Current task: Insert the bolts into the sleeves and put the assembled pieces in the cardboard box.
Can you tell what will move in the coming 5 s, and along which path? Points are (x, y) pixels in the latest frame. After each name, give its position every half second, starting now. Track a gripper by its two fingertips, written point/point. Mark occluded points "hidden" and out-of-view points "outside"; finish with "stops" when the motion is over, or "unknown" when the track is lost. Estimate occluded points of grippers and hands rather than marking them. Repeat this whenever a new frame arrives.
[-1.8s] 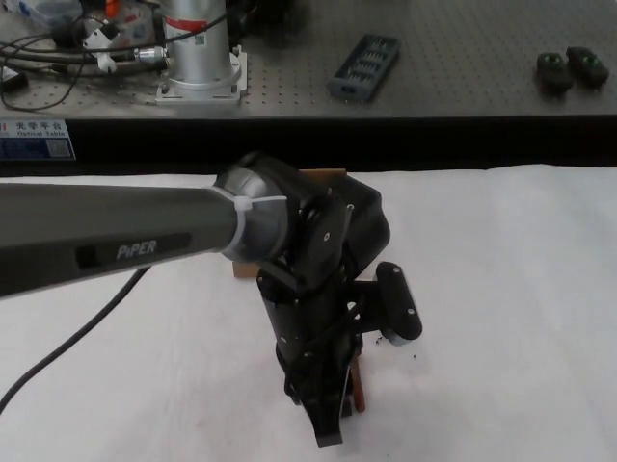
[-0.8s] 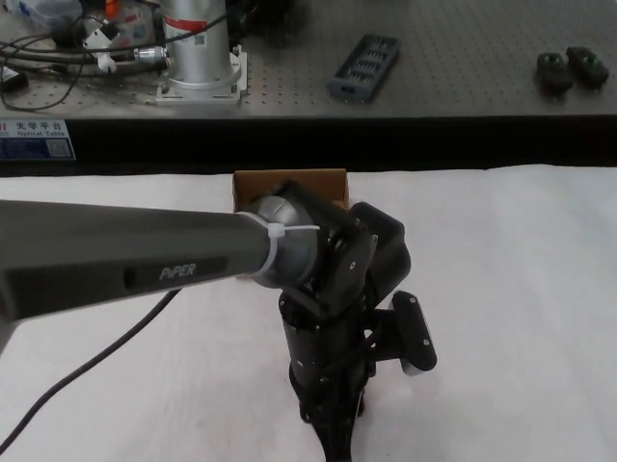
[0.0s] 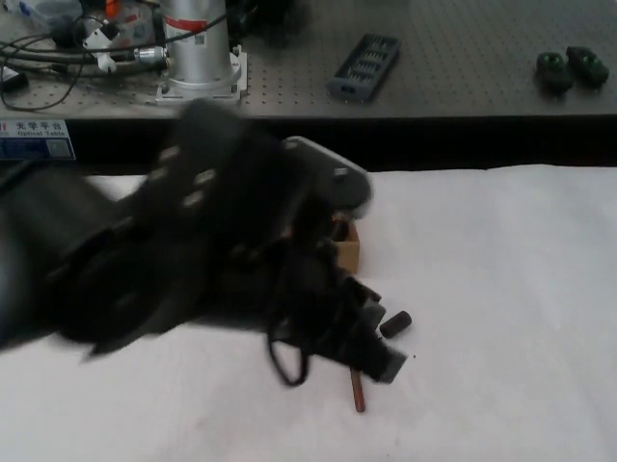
black cylindrical sleeve: hidden (357, 324) (368, 327) (374, 297) (373, 283) (371, 274) (369, 267) hidden (326, 190) (299, 166) hidden
copper-colored flange bolt: hidden (528, 162) (400, 199) (368, 203) (368, 201) (367, 202) (366, 205) (363, 217) (340, 212) (298, 181) (303, 159)
robot's left gripper: (417, 204)/(407, 225) (367, 193)/(366, 222) (380, 225)/(381, 254) (378, 185)/(382, 217) (369, 154)/(375, 187) (366, 152)/(373, 185) (354, 125)/(363, 159) (342, 109)/(353, 143) (301, 52)/(316, 87) outside/(286, 34) (321, 26)/(322, 51)
robot's right gripper: outside (540, 128)/(538, 123) (365, 187)/(365, 181) (364, 174)/(364, 169) (364, 175)/(364, 169) (363, 171)/(364, 165) (361, 178)/(362, 172) (359, 192)/(360, 184) (356, 212)/(365, 183) (506, 146)/(517, 135) outside

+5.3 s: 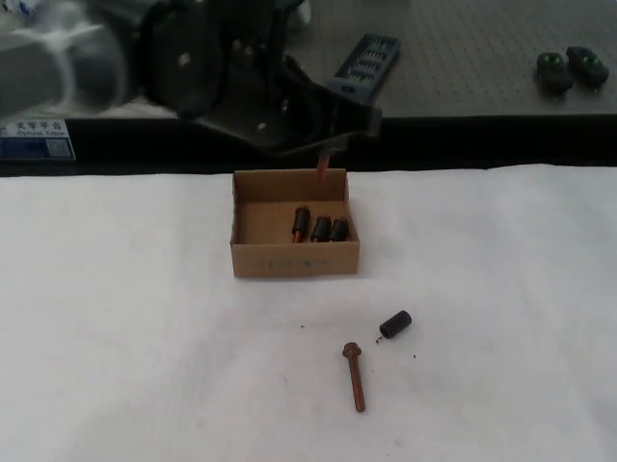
copper-colored flange bolt: (327, 152) (279, 148) (282, 176) (285, 204) (288, 232) stops
robot's left gripper: (351, 31)/(350, 52) (300, 60)/(299, 75) (301, 136)/(299, 149) (306, 157)/(304, 170) (314, 158)/(311, 182) (322, 104)/(320, 132) (296, 82)/(296, 97) (230, 138)/(227, 154) (140, 216)/(138, 234) (56, 254)/(56, 274) (49, 244)/(49, 265)
robot's right gripper: outside outside outside outside outside outside (571, 317)/(574, 316) (419, 320)/(442, 322) (349, 337)/(373, 333) (334, 350)/(358, 343) (345, 359)/(369, 353)

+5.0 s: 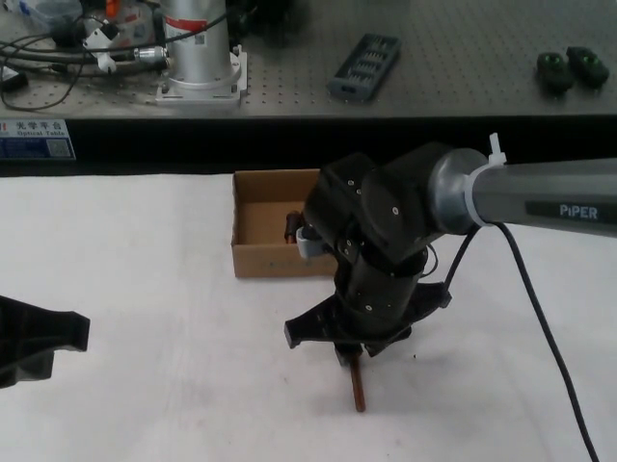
copper-colored flange bolt: (356, 376) (346, 380) (351, 369) (380, 320) (529, 349) hidden hidden hidden hidden hidden hidden
robot's left gripper: (49, 244)/(49, 265) (49, 244)/(49, 266) (59, 242)/(59, 263) (181, 237)/(178, 258) (336, 245)/(329, 263) (458, 219)/(436, 250) (465, 241)/(444, 261) (454, 266)/(433, 282) (451, 263)/(439, 272) (489, 95)/(478, 113) (475, 77)/(464, 100)
robot's right gripper: (345, 359)/(369, 353) (326, 373)/(348, 369) (332, 377)/(343, 374) (365, 287)/(377, 283) (531, 331)/(545, 326) outside outside outside outside outside outside

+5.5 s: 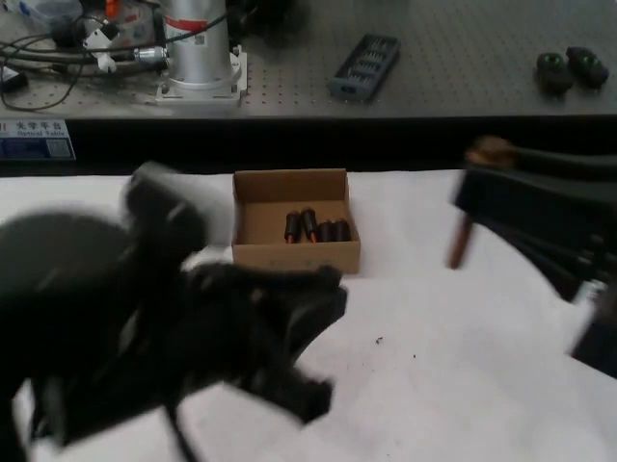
copper-colored flange bolt: (475, 200) (394, 246) (313, 293) (281, 323) (282, 301) (281, 308) (296, 294) (304, 294) (303, 312) (295, 322) (288, 306)
black cylindrical sleeve: (326, 283) (310, 327) (295, 372) (296, 371) (297, 370) (297, 370) (298, 373) (297, 374) (296, 372) (293, 346) (288, 303)
robot's left gripper: (342, 174)/(344, 199) (250, 308)/(264, 325) (248, 315)/(264, 332) (244, 317)/(262, 333) (242, 316)/(260, 332) (242, 316)/(260, 332) (242, 316)/(260, 332) (249, 320)/(265, 337) (245, 318)/(263, 334) (234, 271)/(253, 288) (232, 230)/(250, 249)
robot's right gripper: (480, 167)/(490, 159) (330, 224)/(333, 216) (302, 273)/(304, 262) (273, 298)/(276, 287) (274, 279)/(276, 267) (275, 286)/(278, 273) (319, 236)/(322, 226) (302, 272)/(304, 262) (301, 290)/(303, 280) (299, 323)/(303, 301) (305, 302)/(311, 281)

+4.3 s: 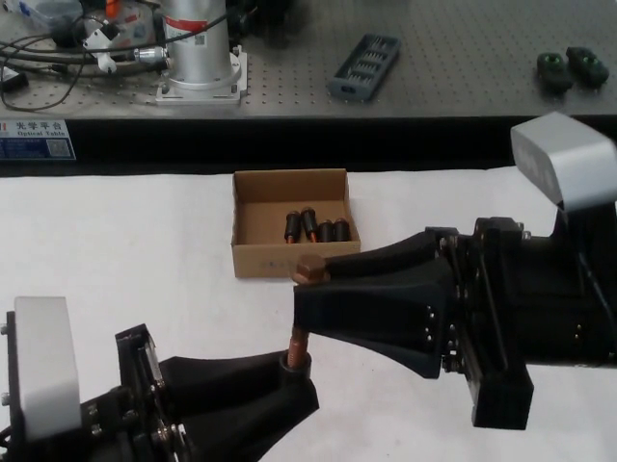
copper-colored flange bolt: (303, 320) (289, 315) (287, 292) (257, 205) (304, 160) (289, 152) (284, 172) (282, 198) (280, 225) stops
black cylindrical sleeve: (295, 372) (290, 317) (286, 282) (259, 189) hidden hidden hidden hidden (280, 224) stops
robot's left gripper: (241, 308)/(258, 325) (243, 246)/(261, 265) (220, 196)/(240, 217) (265, 66)/(270, 94) (321, 46)/(321, 66) (313, 62)/(312, 78) (300, 132)/(299, 145) (291, 151)/(290, 164) (299, 156)/(298, 169) (299, 150)/(298, 172) (275, 80)/(275, 83)
robot's right gripper: (300, 307)/(303, 294) (300, 312)/(305, 290) (354, 238)/(363, 225) (440, 285)/(442, 282) (577, 337)/(580, 334) (599, 373)/(603, 369) (600, 375)/(603, 371) (600, 375)/(603, 371) (600, 375)/(603, 371) (605, 369)/(608, 365) outside

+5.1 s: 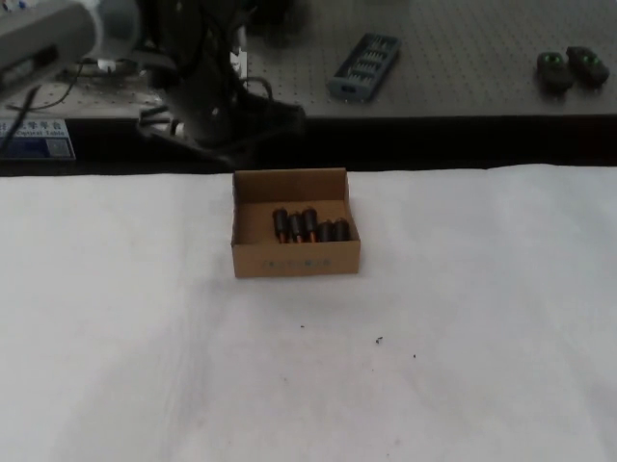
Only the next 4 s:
robot's left gripper: (265, 89)/(265, 92) (215, 151)/(216, 154) (136, 316)/(137, 319) (126, 407)/(126, 410) (57, 327)/(58, 329) outside outside outside outside
robot's right gripper: outside (581, 426)/(584, 422) (576, 426)/(579, 422) (579, 454)/(582, 450) outside outside stops

